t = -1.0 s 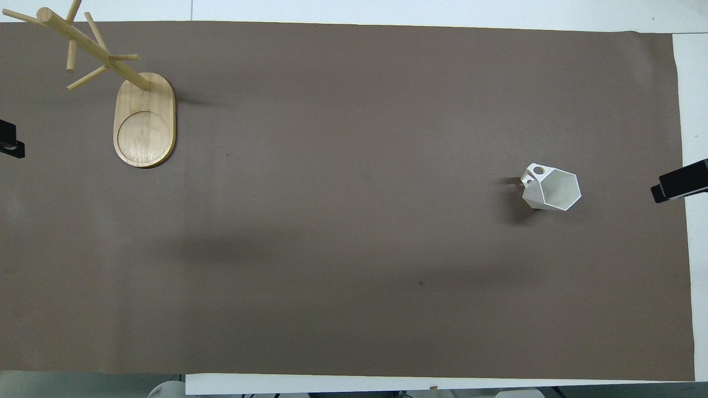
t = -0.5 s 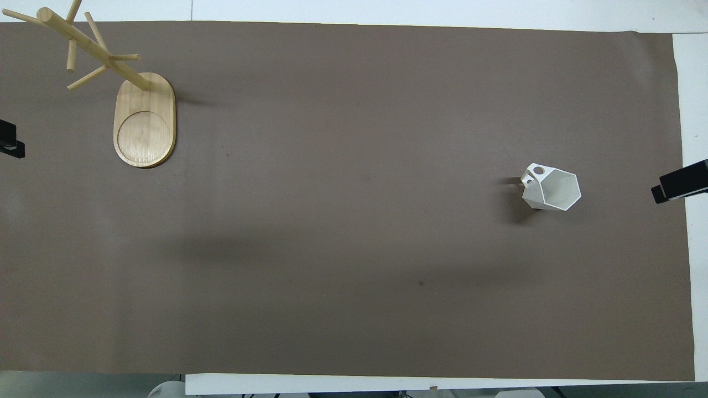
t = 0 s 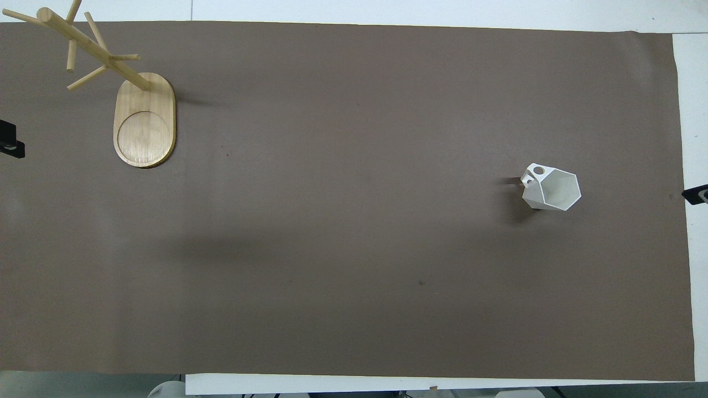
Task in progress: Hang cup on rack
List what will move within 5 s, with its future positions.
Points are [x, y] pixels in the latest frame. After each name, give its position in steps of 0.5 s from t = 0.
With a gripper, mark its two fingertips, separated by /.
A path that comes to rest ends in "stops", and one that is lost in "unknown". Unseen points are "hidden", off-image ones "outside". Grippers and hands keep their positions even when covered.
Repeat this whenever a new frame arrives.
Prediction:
white hexagonal cup: [551, 188] [551, 188] [551, 188] [551, 188] [550, 188] [546, 192] [546, 191] [492, 161] [426, 137] [386, 128] [372, 130]
robot's left gripper: [15, 150]/outside [15, 150]/outside [15, 150]/outside [15, 150]/outside [15, 150]/outside [22, 152]/outside [112, 133]/[49, 144] [237, 134]/[179, 147] [294, 115]/[242, 131] [352, 103]/[307, 124] [373, 115]/[329, 135]
robot's right gripper: outside/[688, 195] [658, 142]/[661, 183] [584, 167]/[592, 206] [540, 175]/[550, 213] [530, 177]/[541, 215] [526, 182]/[538, 220] [525, 182]/[534, 214] [476, 154]/[483, 186] [402, 129]/[405, 163] [372, 118]/[370, 152] [357, 123]/[355, 157]

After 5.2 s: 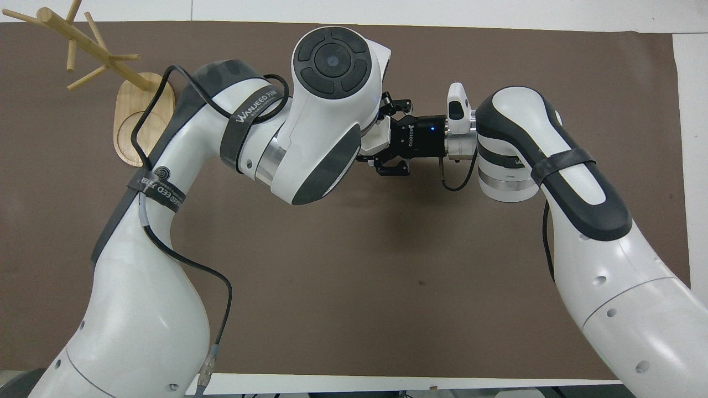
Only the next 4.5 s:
white hexagonal cup: [368, 132] [366, 131] [366, 130] [362, 126] [301, 91] [226, 62] [174, 68] [161, 72] [149, 75] [144, 76]
robot's left gripper: [372, 118]/[329, 138] [360, 130]/[334, 144] [349, 136]/[344, 139] [346, 131]/[342, 134] [300, 102]/[296, 105] [181, 64]/[177, 67] [156, 78]/[152, 80] [144, 81]/[140, 83] [128, 84]/[123, 86] [121, 74]/[97, 89]
robot's right gripper: [358, 122]/[355, 156] [356, 120]/[353, 155] [357, 119]/[354, 154] [364, 113]/[360, 155] [415, 96]/[410, 137] [524, 89]/[517, 131] [618, 116]/[590, 154] [704, 165]/[649, 177] outside/[673, 187] outside/[673, 187]

